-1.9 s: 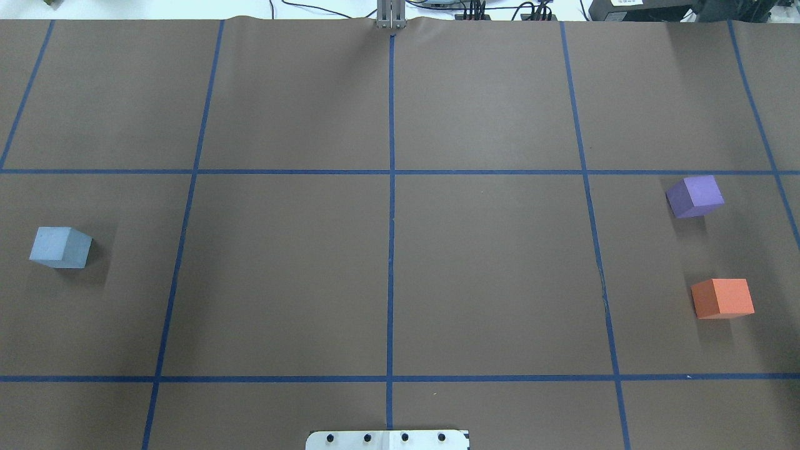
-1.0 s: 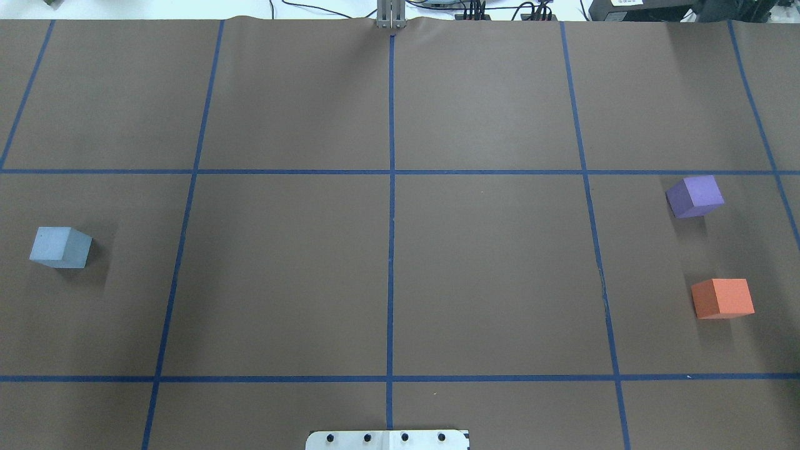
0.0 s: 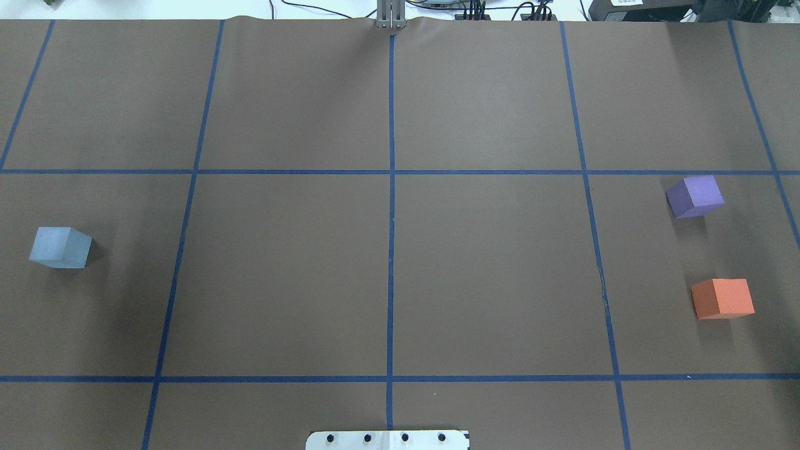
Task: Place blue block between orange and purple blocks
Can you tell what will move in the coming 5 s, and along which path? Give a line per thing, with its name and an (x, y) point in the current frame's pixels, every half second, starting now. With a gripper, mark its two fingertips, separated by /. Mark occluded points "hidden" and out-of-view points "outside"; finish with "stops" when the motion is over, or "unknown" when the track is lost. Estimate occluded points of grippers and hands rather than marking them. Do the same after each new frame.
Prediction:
light blue block: (60, 248) (60, 248) (60, 247) (66, 245) (71, 243) (141, 211) (284, 225) (381, 239) (399, 241) stops
robot's left gripper: outside (25, 210)/(67, 215) (30, 233)/(72, 238) (48, 245)/(89, 249) (68, 241)/(94, 245) (128, 206)/(157, 210) (272, 221)/(300, 223) (373, 241)/(401, 240) (384, 242)/(416, 241) (358, 208)/(407, 209) (201, 165)/(256, 180)
robot's right gripper: outside outside outside outside outside outside outside outside outside outside (769, 188)/outside

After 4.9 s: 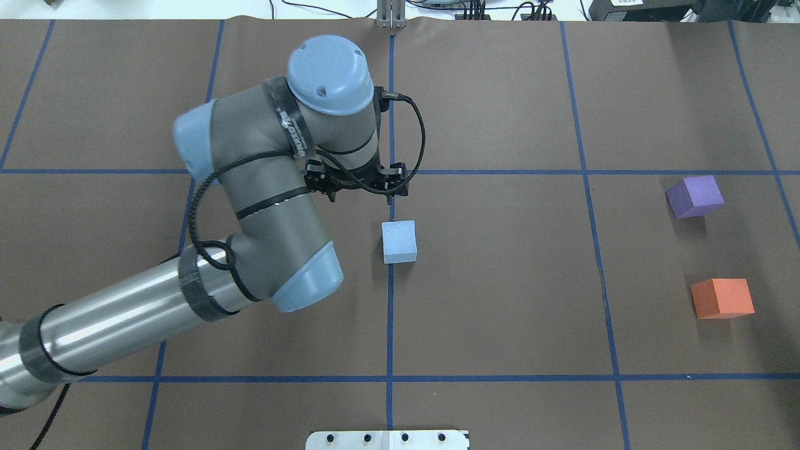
light blue block: (399, 241) (399, 241) (399, 241) (399, 241) (399, 241) (399, 241) (403, 236) (450, 209) (563, 177) (686, 201) (727, 224)
robot's left gripper: (245, 174)/(300, 186) (36, 136)/(90, 157) outside outside outside outside outside outside outside stops
robot's right gripper: (794, 194)/outside (650, 178)/(697, 177) (483, 217)/(535, 217) (402, 246)/(452, 244) (378, 244)/(425, 242) (380, 249)/(425, 247) (388, 247)/(418, 245) (426, 215)/(456, 215) (539, 182)/(569, 178) (674, 206)/(703, 203) (709, 231)/(736, 232)

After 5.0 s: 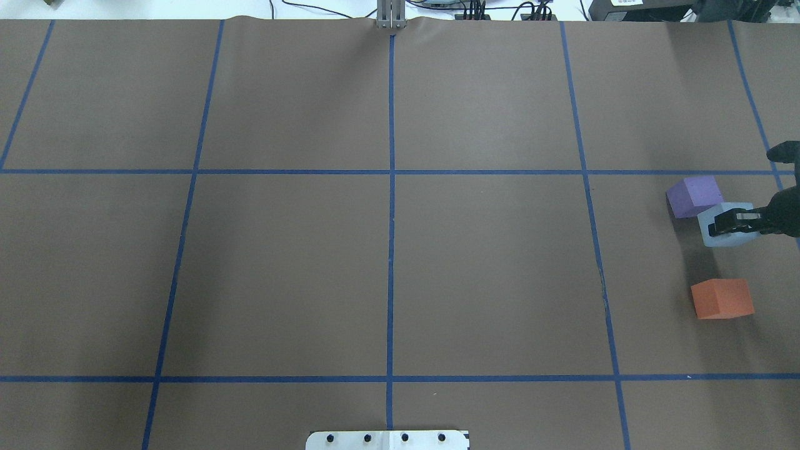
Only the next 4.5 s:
light blue block: (728, 225) (707, 239) (695, 241) stops
robot's right gripper: (708, 232)/(735, 233) (688, 246)/(715, 246) (680, 249)/(720, 246) (729, 237)/(771, 232) outside outside stops

